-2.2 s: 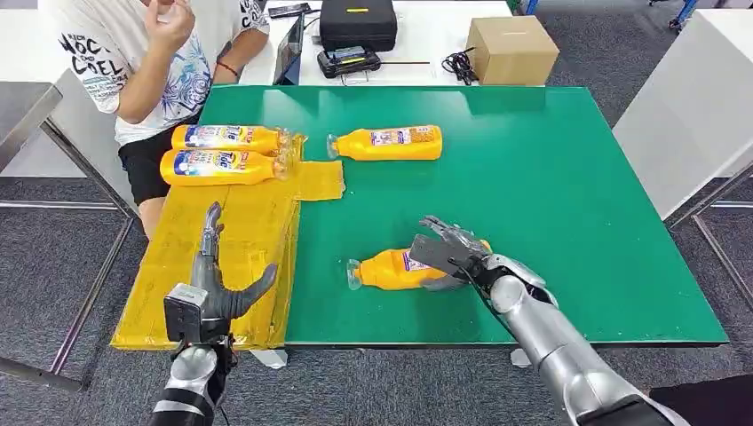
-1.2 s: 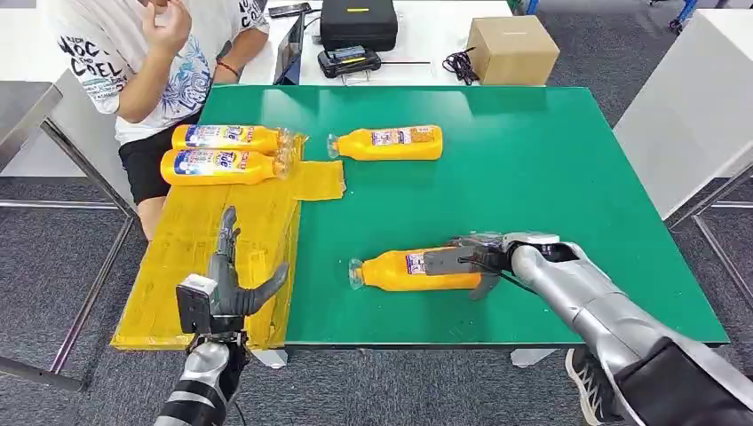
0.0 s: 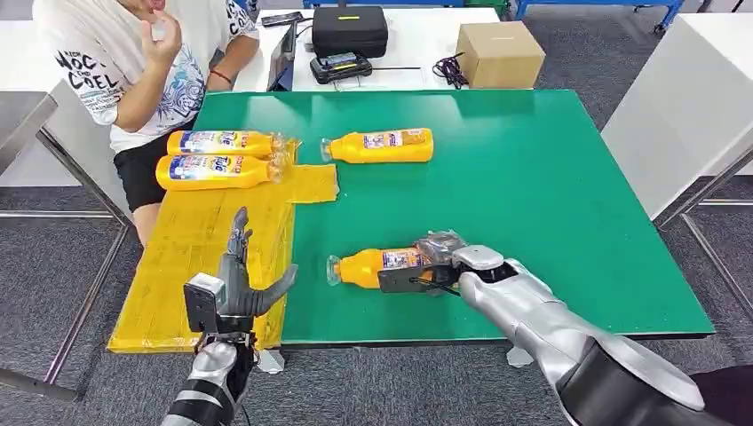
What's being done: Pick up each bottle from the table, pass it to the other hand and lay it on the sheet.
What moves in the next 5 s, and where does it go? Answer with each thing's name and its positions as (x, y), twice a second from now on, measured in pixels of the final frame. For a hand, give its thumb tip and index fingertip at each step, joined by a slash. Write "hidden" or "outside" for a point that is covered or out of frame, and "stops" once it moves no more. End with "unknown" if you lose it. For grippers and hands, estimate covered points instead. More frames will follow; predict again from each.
orange detergent bottle: (398, 267) (395, 265) (429, 233) (487, 219) (442, 252) (388, 268) (334, 285) (311, 294) (311, 294) (300, 290) (252, 259)
orange detergent bottle: (380, 146) (380, 146) (381, 145) (385, 171) (387, 221) (388, 241) (389, 261) (389, 269) stops
left robot hand: (294, 267)/(244, 208) (294, 267)/(245, 208) (288, 276)/(238, 218) (296, 289)/(259, 231) (318, 303)/(302, 242) (322, 306)/(304, 241) (327, 308)/(305, 240) (328, 308)/(312, 241) (332, 309)/(318, 250) (322, 296)/(309, 249) (282, 261)/(238, 232)
right robot hand: (428, 292)/(416, 244) (426, 291)/(415, 242) (430, 265)/(460, 230) (447, 251)/(520, 231) (416, 286)/(476, 256) (376, 308)/(423, 269) (336, 329)/(370, 282) (320, 338)/(346, 288) (322, 337)/(346, 289) (321, 312)/(359, 252) (366, 297)/(387, 217)
human hand on the left: (146, 24)/(156, 13) (146, 25)/(155, 13) (232, 73)/(249, 72) (324, 181)/(348, 171) (299, 188)/(319, 186) (229, 110)/(249, 108) (160, 32)/(179, 31) (133, 106)/(133, 118) (156, 186)/(149, 210) (165, 195)/(157, 220) (166, 195)/(157, 219)

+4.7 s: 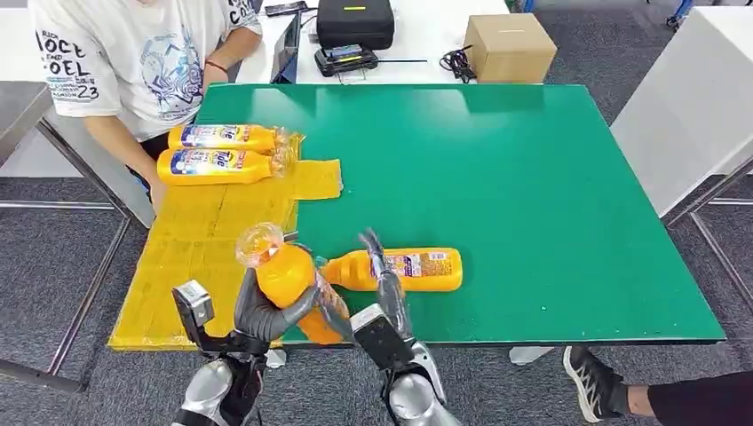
orange detergent bottle: (295, 288) (222, 240) (186, 224) (183, 245) (182, 262) (192, 262) (194, 261) (198, 239) (208, 200) (211, 192) (211, 192)
left robot hand: (316, 290)/(304, 247) (259, 241)/(194, 222) (224, 248)/(224, 184) (222, 261)/(224, 209) (224, 271)/(227, 228) (239, 269)/(241, 221) (258, 268)/(255, 218) (208, 227)/(192, 188) (185, 225)/(134, 188) (220, 246)/(151, 206) (246, 254)/(184, 208)
right robot hand: (320, 300)/(366, 233) (397, 294)/(401, 207) (415, 298)/(435, 188) (412, 283)/(426, 188) (408, 272)/(415, 190) (400, 278)/(402, 197) (397, 275)/(395, 197) (376, 280)/(389, 201) (360, 267)/(406, 197) (389, 264)/(418, 202) (378, 290)/(381, 222)
human hand on the left: (166, 194)/(159, 218) (166, 195)/(156, 220) (168, 194)/(158, 215) (167, 196)/(156, 220) (159, 200)/(145, 226) (127, 209)/(94, 238) (156, 241)/(131, 269) (158, 215)/(138, 241) (164, 179)/(148, 206) (159, 171)/(148, 194) (153, 192)/(151, 231)

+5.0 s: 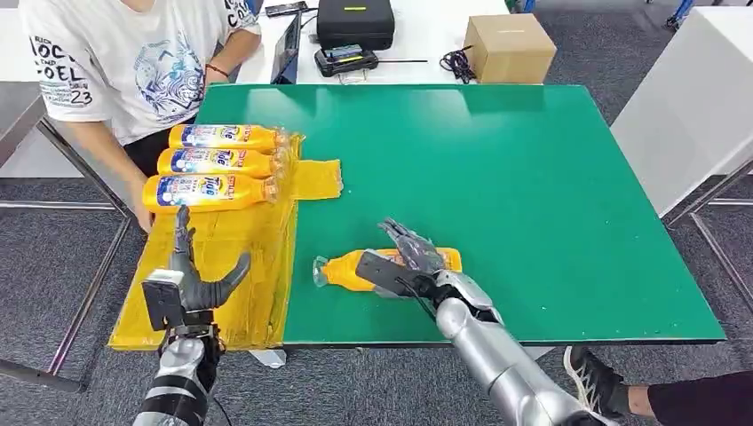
orange detergent bottle: (389, 269) (389, 269) (388, 267) (388, 267) (388, 265) (379, 250) (452, 210) (426, 222) (370, 248) (336, 265) (316, 274)
left robot hand: (246, 254)/(184, 208) (252, 255)/(192, 207) (257, 253)/(197, 206) (259, 253)/(202, 207) (260, 254)/(205, 209) (260, 260)/(205, 214) (272, 265)/(222, 220) (299, 277)/(256, 228) (328, 290)/(294, 237) (337, 294)/(312, 239) (331, 291)/(315, 237)
right robot hand: (378, 290)/(381, 222) (375, 293)/(378, 225) (375, 294)/(373, 229) (381, 294)/(379, 235) (383, 291)/(381, 242) (374, 275)/(379, 229) (431, 241)/(477, 206) (410, 257)/(455, 218) (366, 288)/(398, 240) (339, 305)/(362, 252) (324, 313)/(341, 258)
human hand on the right: outside outside outside outside outside outside (291, 16)/(299, 6) (288, 25)/(297, 13) (285, 37)/(295, 22) stops

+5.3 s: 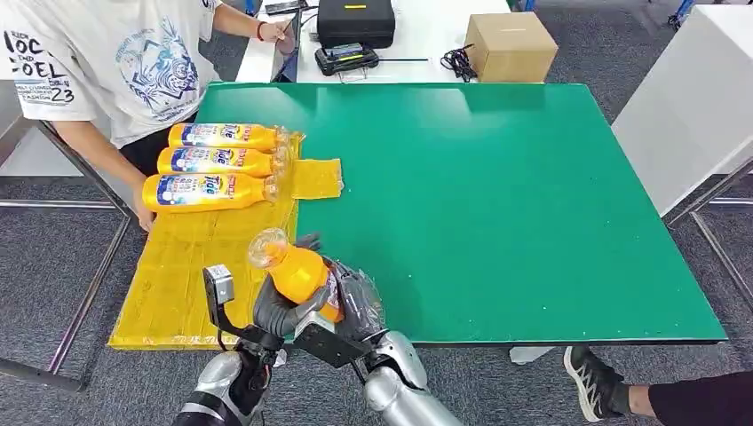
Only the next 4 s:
orange detergent bottle: (305, 280) (298, 274) (292, 268) (283, 265) (256, 241) (230, 217) (231, 246) (227, 260) (227, 262)
left robot hand: (328, 290)/(318, 235) (317, 280)/(305, 230) (307, 271)/(293, 226) (295, 259)/(278, 219) (274, 248)/(273, 202) (252, 251)/(280, 196) (252, 274)/(278, 232) (247, 288)/(274, 247) (250, 288)/(275, 241)
right robot hand: (315, 318)/(328, 261) (310, 308)/(330, 243) (306, 298)/(332, 225) (321, 281)/(347, 205) (347, 274)/(362, 189) (356, 270)/(366, 177) (355, 273)/(359, 178) (352, 275)/(354, 181) (348, 277)/(347, 185)

